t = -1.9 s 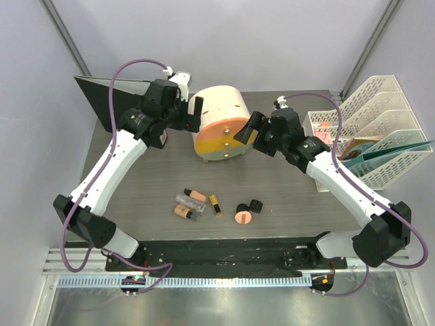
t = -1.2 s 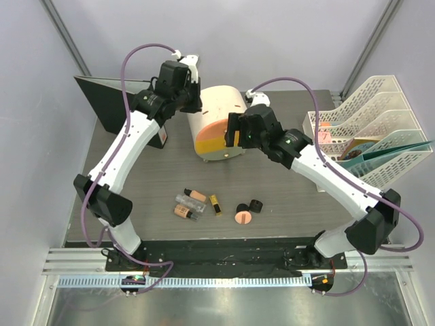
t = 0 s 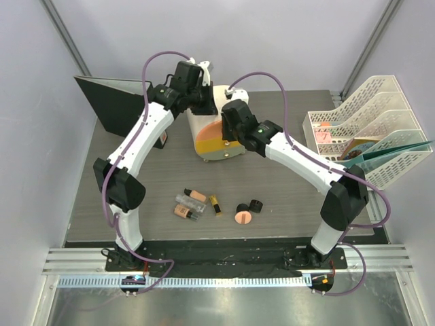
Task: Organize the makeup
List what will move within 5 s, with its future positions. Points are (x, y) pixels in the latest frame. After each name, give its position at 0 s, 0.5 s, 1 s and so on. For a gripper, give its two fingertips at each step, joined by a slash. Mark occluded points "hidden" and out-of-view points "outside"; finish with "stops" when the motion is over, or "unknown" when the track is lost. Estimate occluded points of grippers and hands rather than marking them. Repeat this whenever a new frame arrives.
orange drawer: (222, 124) (226, 131) (232, 141) stops
robot's left gripper: (217, 112)/(217, 112) (218, 111)/(218, 111) (218, 111)/(218, 111) (218, 111)/(218, 111) (218, 111)/(218, 111) (215, 112)/(215, 112) (195, 119)/(195, 119) (174, 175)/(181, 175) (168, 192)/(183, 195) (170, 179)/(184, 189) (181, 195)/(183, 216)
robot's right gripper: (225, 130)/(231, 130) (230, 137)/(236, 136) (238, 151)/(244, 150) (235, 151)/(241, 150) (232, 150)/(247, 149) (234, 150)/(254, 148) (239, 167)/(259, 162) (212, 196)/(229, 183) (201, 195)/(219, 179) (220, 148)/(245, 138) (234, 134)/(259, 128)

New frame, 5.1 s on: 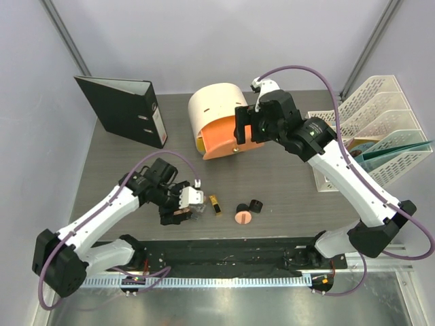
tan labelled foundation bottle with clear cap: (185, 213) (185, 213) (184, 213) (180, 215) (175, 215) hidden hidden hidden (215, 141) stops
robot's left gripper: (180, 203)/(180, 223) (182, 206)/(180, 222) (186, 211)/(184, 225) (185, 213)/(185, 220) (178, 213)/(178, 221) (191, 169)/(193, 178) (216, 121)/(219, 129) (225, 119)/(227, 128) (226, 120)/(230, 132) (226, 114)/(232, 128) (201, 123)/(203, 128)
robot's right gripper: (235, 133)/(261, 128) (237, 133)/(262, 129) (240, 133)/(265, 129) (242, 132)/(268, 129) (242, 133)/(267, 129) (243, 129)/(268, 127) (251, 123)/(276, 123) (254, 122)/(279, 122) (253, 122)/(277, 123) stops

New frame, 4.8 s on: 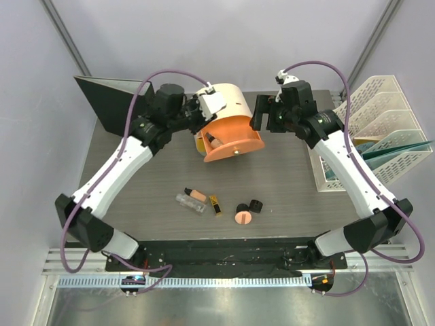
clear plastic bottle: (191, 203) (191, 203) (191, 204) (189, 209) (189, 211) (190, 212) (190, 213) (190, 213) hidden hidden hidden
robot's left gripper: (209, 112)/(213, 119) (189, 178)/(191, 188) (190, 196)/(190, 206) (194, 204)/(194, 212) (197, 207)/(197, 215) (197, 210)/(197, 219) (197, 212)/(197, 220) (193, 211)/(193, 220) (183, 189)/(186, 199) (191, 131)/(197, 140) (222, 119)/(226, 129)

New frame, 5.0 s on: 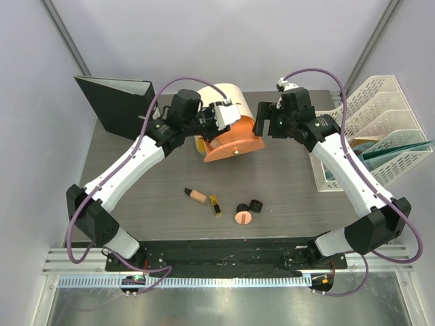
robot's left gripper: (222, 119)/(226, 129) (234, 121)/(237, 130) (233, 113)/(238, 130) (228, 105)/(234, 125) (185, 170)/(187, 191) (193, 183)/(195, 203) (201, 187)/(202, 205) (199, 196)/(198, 208) (193, 207)/(192, 213) (192, 201)/(191, 208) (198, 170)/(199, 178)

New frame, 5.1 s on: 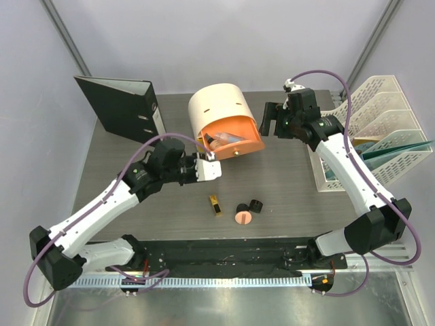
robot's left gripper: (201, 164)/(202, 172) (222, 122)/(224, 131) (226, 125)/(227, 136) (225, 112)/(229, 131) (223, 133)/(223, 133) (226, 171)/(226, 171) (227, 160)/(227, 160) (227, 152)/(227, 152) (219, 107)/(219, 107) (216, 83)/(216, 83) (223, 69)/(223, 69)
robot's right gripper: (261, 130)/(285, 132) (261, 132)/(285, 134) (262, 132)/(286, 133) (261, 132)/(285, 134) (260, 132)/(283, 133) (259, 129)/(282, 131) (259, 128)/(282, 130) (259, 127)/(282, 130) (268, 123)/(272, 123) (250, 127)/(250, 127) (241, 146)/(242, 146)

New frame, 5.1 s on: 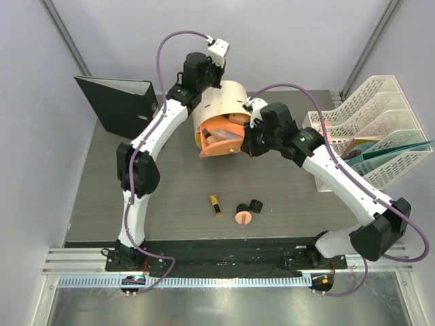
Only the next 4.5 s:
orange drawer: (230, 135) (230, 134) (226, 127) (224, 119) stops
tan labelled foundation bottle with clear cap: (211, 138) (211, 137) (209, 128) hidden hidden hidden hidden hidden hidden hidden
clear plastic bottle: (227, 134) (227, 134) (225, 124) hidden hidden hidden hidden hidden hidden hidden
robot's left gripper: (223, 70)/(224, 70) (226, 83)/(226, 83) (226, 85)/(226, 85) (225, 88)/(225, 88) (221, 93)/(221, 93) (217, 97)/(217, 97) (218, 102)/(219, 102) stops
robot's right gripper: (242, 148)/(242, 148) (239, 150)/(239, 150) (236, 137)/(236, 137) (231, 129)/(231, 129) (232, 121)/(233, 121) (226, 144)/(240, 145) (230, 139)/(239, 146) (227, 138)/(232, 144) (225, 134)/(228, 138) (225, 134)/(228, 137)

